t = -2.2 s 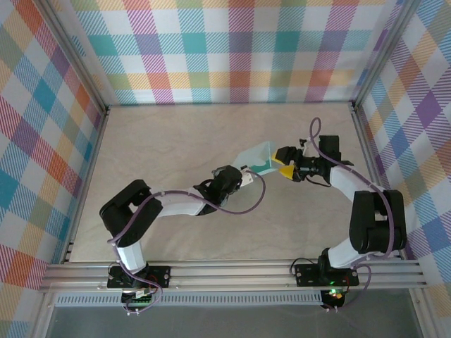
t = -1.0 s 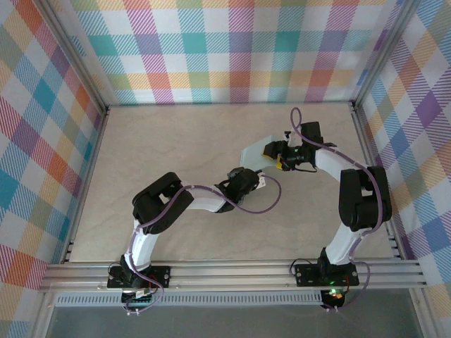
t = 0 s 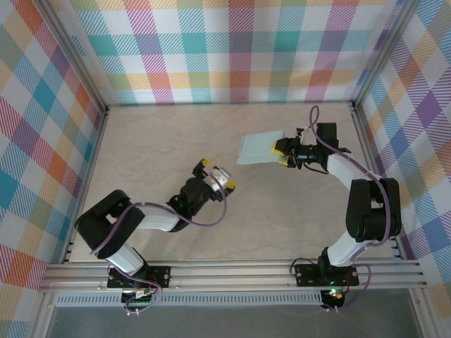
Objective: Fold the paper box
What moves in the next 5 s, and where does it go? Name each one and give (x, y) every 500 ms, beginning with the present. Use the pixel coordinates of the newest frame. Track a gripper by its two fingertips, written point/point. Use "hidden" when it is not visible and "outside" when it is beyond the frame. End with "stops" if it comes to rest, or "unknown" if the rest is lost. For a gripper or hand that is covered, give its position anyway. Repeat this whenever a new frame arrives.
light blue paper box: (261, 148) (259, 152) (257, 154) (257, 157) (256, 162) (253, 174) (248, 190) (246, 198) stops
robot's left gripper: (211, 162)/(230, 179) (208, 150)/(228, 168) (227, 154)/(240, 171) (238, 160)/(243, 168) (241, 162)/(244, 170) (233, 169)/(236, 179) (229, 186)/(231, 195) (229, 194)/(230, 203) stops
robot's right gripper: (271, 149)/(274, 156) (271, 152)/(272, 160) (269, 154)/(270, 162) (269, 158)/(270, 167) (269, 154)/(271, 169) (279, 163)/(287, 175) (267, 181)/(282, 173) (266, 185)/(273, 179) (267, 189)/(273, 183) (268, 189)/(272, 185) (270, 188)/(270, 188)

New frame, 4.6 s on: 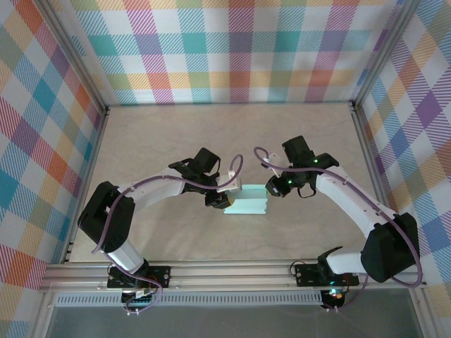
robot's left gripper: (229, 193)/(230, 202) (230, 193)/(231, 202) (231, 191)/(232, 200) (232, 191)/(234, 200) (232, 191)/(234, 200) (227, 185)/(233, 200) (218, 175)/(231, 197) (218, 180)/(225, 188) (222, 187)/(226, 191) (224, 187)/(224, 187) (226, 184)/(226, 184)

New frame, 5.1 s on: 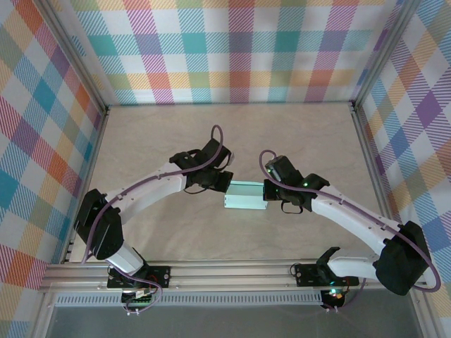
robot's left gripper: (226, 184)/(226, 184) (228, 183)/(228, 183) (227, 183)/(227, 183) (227, 184)/(227, 184) (227, 189)/(227, 189) (229, 187)/(229, 187) (230, 187)/(230, 187) (223, 187)/(231, 189) (222, 191)/(238, 197) (221, 203)/(241, 211) (214, 193)/(229, 186)
robot's right gripper: (269, 189)/(269, 189) (269, 189)/(269, 189) (269, 188)/(269, 188) (269, 189)/(269, 189) (269, 192)/(269, 192) (259, 195)/(275, 192) (259, 179)/(276, 184) (257, 183)/(272, 190) (257, 180)/(270, 186) (254, 179)/(265, 184) (252, 179)/(263, 184)

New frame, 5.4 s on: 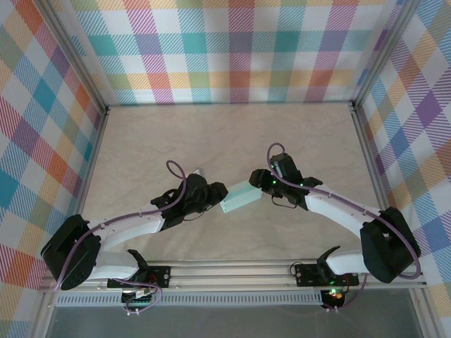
robot's right gripper: (252, 179)/(263, 184) (253, 179)/(264, 184) (256, 178)/(267, 184) (261, 178)/(268, 184) (267, 181)/(267, 181) (262, 180)/(269, 185) (260, 178)/(265, 182) (259, 179)/(262, 182) stops

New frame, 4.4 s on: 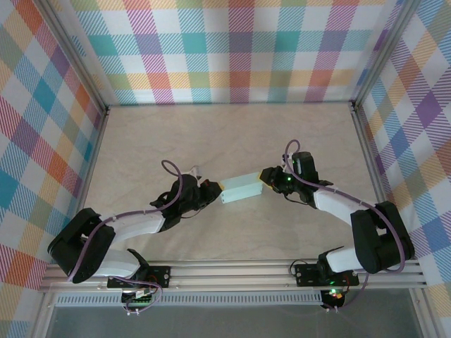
light blue paper box: (241, 187) (241, 188) (241, 188) (241, 188) (242, 188) (243, 187) (243, 188) (241, 185) (234, 170) (229, 162) (228, 163)
robot's left gripper: (221, 189)/(221, 189) (219, 189)/(224, 186) (207, 179)/(227, 177) (207, 170)/(220, 190) (221, 176)/(225, 188) (225, 176)/(228, 191) (226, 179)/(229, 192) (228, 185)/(230, 194) (219, 169)/(222, 178) (215, 158)/(223, 180) (161, 157)/(187, 164)
robot's right gripper: (259, 177)/(262, 180) (258, 177)/(262, 181) (255, 168)/(267, 176) (262, 165)/(274, 173) (263, 165)/(276, 172) (264, 167)/(276, 174) (264, 169)/(276, 177) (265, 169)/(277, 177) (269, 170)/(280, 179) (270, 169)/(281, 179) (283, 161)/(304, 167)

